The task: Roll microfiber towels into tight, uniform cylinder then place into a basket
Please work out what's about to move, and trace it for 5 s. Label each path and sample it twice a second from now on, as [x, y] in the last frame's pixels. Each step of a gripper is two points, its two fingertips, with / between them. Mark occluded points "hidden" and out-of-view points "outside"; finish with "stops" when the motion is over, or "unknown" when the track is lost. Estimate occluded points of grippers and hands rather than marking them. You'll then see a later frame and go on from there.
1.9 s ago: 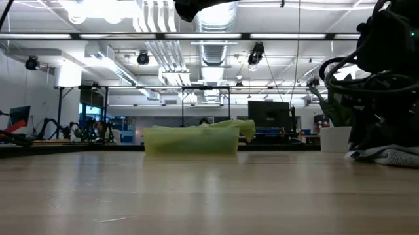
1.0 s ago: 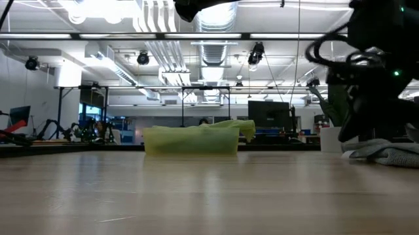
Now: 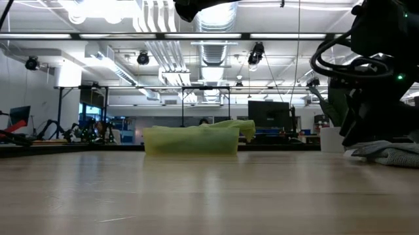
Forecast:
grey microfiber towel: [392, 153] [392, 153] [391, 152] [385, 148] [378, 154] [376, 155] [376, 155] [376, 155] [376, 155] [376, 155] [373, 153]
robot's left gripper: outside outside outside outside [235, 31]/[235, 31] [238, 30]/[238, 30] [235, 29]/[235, 29] stops
robot's right gripper: [346, 145]/[343, 136] [349, 147]/[346, 140] [347, 143]/[347, 143] [324, 122]/[324, 122] [311, 60]/[311, 60] [321, 75]/[321, 75] [307, 93]/[307, 93] [295, 139]/[303, 133] [299, 148]/[309, 145] [298, 148]/[308, 146] [302, 150]/[307, 149]

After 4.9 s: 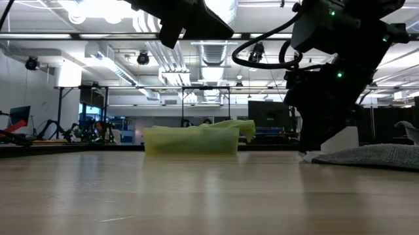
grey microfiber towel: [376, 155] [361, 144] [346, 132] [332, 114] [325, 104] [321, 104] [319, 104] stops
robot's left gripper: [232, 31]/[232, 31] [232, 31]/[232, 31] [231, 33]/[231, 33] [243, 6]/[243, 6] outside outside outside [323, 3]/outside [316, 13]/outside [318, 8]/[319, 2] [317, 9]/[317, 9]
robot's right gripper: [303, 151]/[308, 150] [299, 148]/[300, 148] [278, 109]/[278, 109] outside outside outside stops

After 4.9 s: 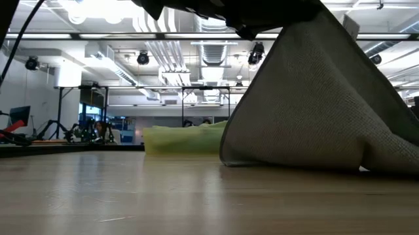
grey microfiber towel: [318, 103] [310, 106] [301, 109] [282, 108] [247, 100] [211, 92] [185, 84] [197, 82] [194, 85] [195, 78] [185, 81]
robot's left gripper: [317, 9]/[317, 9] [307, 12]/[307, 12] [293, 17]/[293, 17] outside outside outside outside outside outside outside outside
robot's right gripper: outside outside outside outside/[297, 2] [307, 45]/[294, 47] [309, 67]/[297, 64] [296, 85]/[287, 79] [295, 67]/[284, 65] [289, 106]/[279, 98] [307, 129]/[294, 120] [306, 130]/[301, 126]

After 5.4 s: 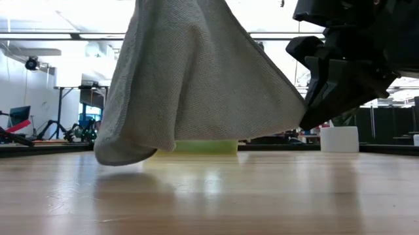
grey microfiber towel: [188, 80] [200, 60] [216, 56] [246, 117] [257, 149] stops
robot's left gripper: outside outside outside outside outside outside [267, 59]/[271, 67] [250, 106]/[258, 114] [243, 116]/[255, 121] [242, 123]/[255, 126] [241, 129]/[248, 131]
robot's right gripper: [303, 127]/[303, 127] [287, 59]/[287, 59] [302, 39]/[302, 39] [317, 74]/[317, 74] [320, 87]/[320, 87] [318, 85]/[318, 85] [318, 85]/[318, 85] [319, 86]/[319, 86] [319, 85]/[319, 85] [315, 83]/[315, 83] [313, 83]/[313, 83]

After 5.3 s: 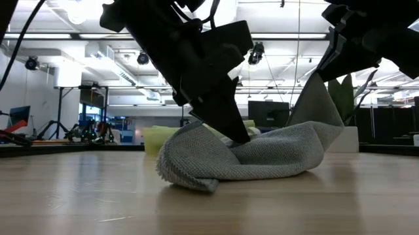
grey microfiber towel: [255, 149] [254, 149] [253, 149] [252, 149] [247, 149] [244, 149] [244, 149] [241, 140] [213, 103] [197, 81] [172, 78]
robot's left gripper: [241, 133]/[247, 134] [237, 133]/[242, 136] [224, 133]/[229, 137] [237, 131]/[244, 133] [232, 151]/[238, 155] [227, 145]/[232, 148] [228, 142]/[228, 142] [227, 100]/[227, 100] outside outside outside
robot's right gripper: [313, 83]/[313, 83] [312, 83]/[312, 83] [312, 83]/[312, 83] [312, 83]/[312, 82] [311, 82]/[311, 82] [311, 82]/[311, 82] [311, 82]/[311, 82] [307, 77]/[307, 77] [294, 43]/[294, 43] [293, 29]/[293, 29] [291, 11]/[291, 11]

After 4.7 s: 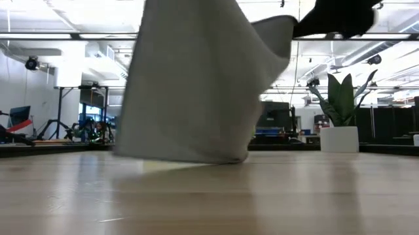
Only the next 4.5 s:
grey microfiber towel: [195, 78] [156, 77] [167, 76] [184, 82] [183, 80] [190, 79] [202, 92] [192, 96] [162, 102] [124, 108]
robot's right gripper: [290, 36]/[290, 36] [289, 8]/[289, 8] [263, 2]/[263, 2] [271, 29]/[271, 29] outside outside outside [298, 41]/[298, 41] [306, 41]/[306, 41] [295, 48]/[295, 48]

